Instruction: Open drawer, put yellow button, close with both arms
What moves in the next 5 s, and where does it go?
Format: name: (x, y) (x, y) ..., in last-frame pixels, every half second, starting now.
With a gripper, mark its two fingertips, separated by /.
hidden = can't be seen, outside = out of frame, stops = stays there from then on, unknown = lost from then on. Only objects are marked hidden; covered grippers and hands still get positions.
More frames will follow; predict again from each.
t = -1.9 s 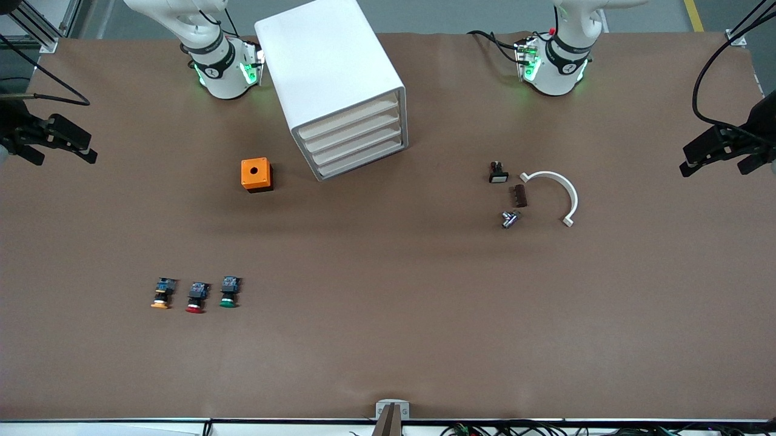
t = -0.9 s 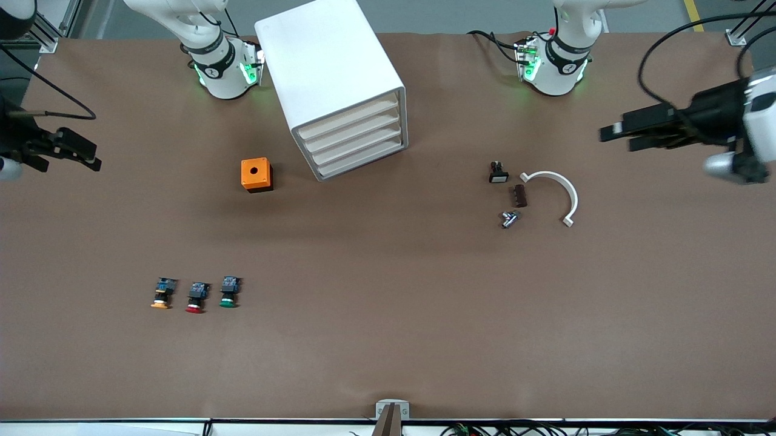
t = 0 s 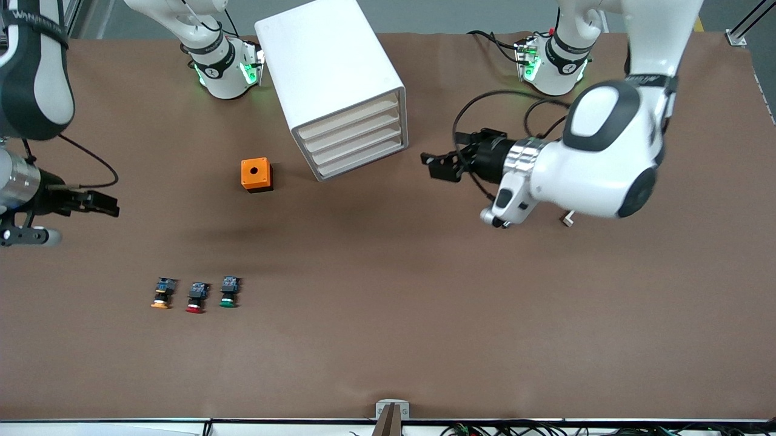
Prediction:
yellow push button: (162, 293) (162, 293) (162, 293) (162, 293) (162, 293) (162, 293) (160, 294) (160, 290) (166, 280) (172, 270) (202, 249)
robot's left gripper: (422, 158)/(454, 138) (401, 179)/(421, 143) (393, 176)/(400, 143) (388, 165)/(388, 139) (382, 149)/(381, 136) (376, 131)/(376, 119) (378, 127)/(376, 116) (376, 121)/(374, 110) (371, 112)/(369, 102) (368, 104)/(367, 101) (368, 105)/(368, 103)
robot's right gripper: (71, 211)/(115, 212) (90, 253)/(130, 255) (128, 278)/(162, 281) (143, 282)/(174, 286) (149, 283)/(179, 286) (156, 285)/(177, 288) (160, 288)/(171, 289) (152, 286)/(163, 288) (152, 278)/(164, 281) (168, 265)/(179, 268) (204, 237)/(215, 243)

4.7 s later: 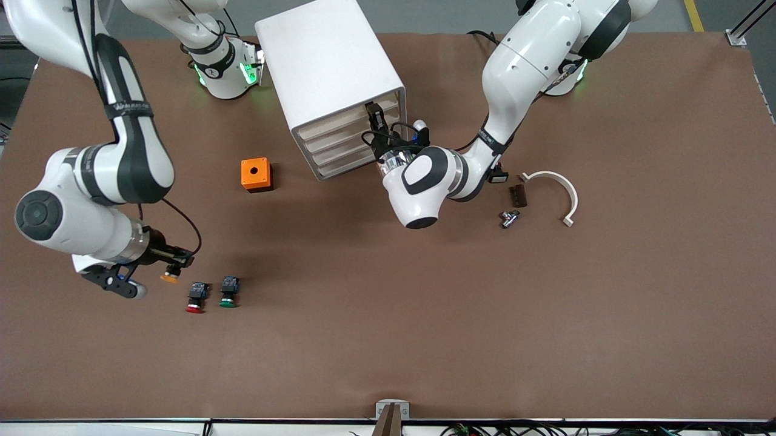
yellow push button: (175, 266) (218, 240) (263, 210) (306, 179) (341, 158) (360, 154) (379, 150) (386, 149) stops
white cabinet drawer: (332, 73) (338, 86) (348, 109) (356, 126) (360, 136) stops
robot's left gripper: (368, 103)/(367, 101) (371, 109)/(370, 107) (386, 134)/(386, 132) (399, 153)/(398, 150) (404, 160)/(403, 154) (402, 175)/(410, 148) (403, 190)/(421, 159) (414, 208)/(436, 178) (415, 219)/(442, 193) (410, 229)/(439, 207) (404, 228)/(435, 208)
robot's right gripper: (177, 256)/(189, 261) (222, 228)/(233, 235) (270, 198)/(280, 206) (311, 171)/(320, 180) (350, 147)/(358, 156) (371, 138)/(379, 148) (385, 141)/(391, 151) (390, 143)/(397, 152) (391, 131)/(407, 154) (341, 152)/(369, 178) (223, 180)/(263, 195)

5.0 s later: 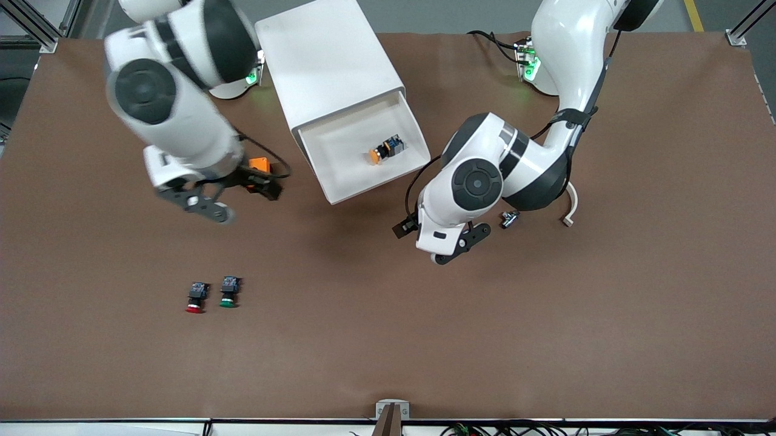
white cabinet drawer: (360, 136) (360, 136) (360, 136) (360, 136) (355, 124) (340, 91) (333, 75) stops
robot's left gripper: (404, 228)/(435, 208) (385, 221)/(418, 205) (371, 210)/(405, 195) (361, 198)/(394, 184) (355, 188)/(388, 172) (341, 166)/(373, 152) (333, 150)/(364, 136) (329, 141)/(358, 126) (328, 141)/(358, 125) (335, 159)/(365, 140) (396, 162)/(431, 140)
robot's right gripper: (230, 179)/(270, 195) (122, 192)/(166, 196) (73, 197)/(119, 198) (69, 197)/(116, 198) (49, 198)/(96, 198) (43, 198)/(92, 197) (38, 180)/(89, 178) (41, 177)/(91, 174) (46, 167)/(95, 165) stops

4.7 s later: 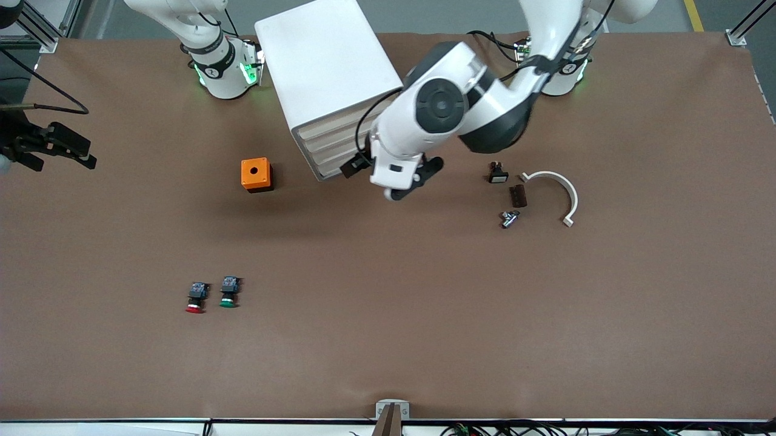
robot's left gripper: (349, 168)/(380, 146) (426, 151)/(464, 132) (536, 142)/(580, 135) (622, 130)/(670, 127) (639, 138)/(687, 135) (657, 135)/(705, 134) (661, 149)/(710, 149) (667, 157)/(717, 157) (666, 160)/(716, 159) (663, 169)/(714, 170) (663, 170)/(715, 170)

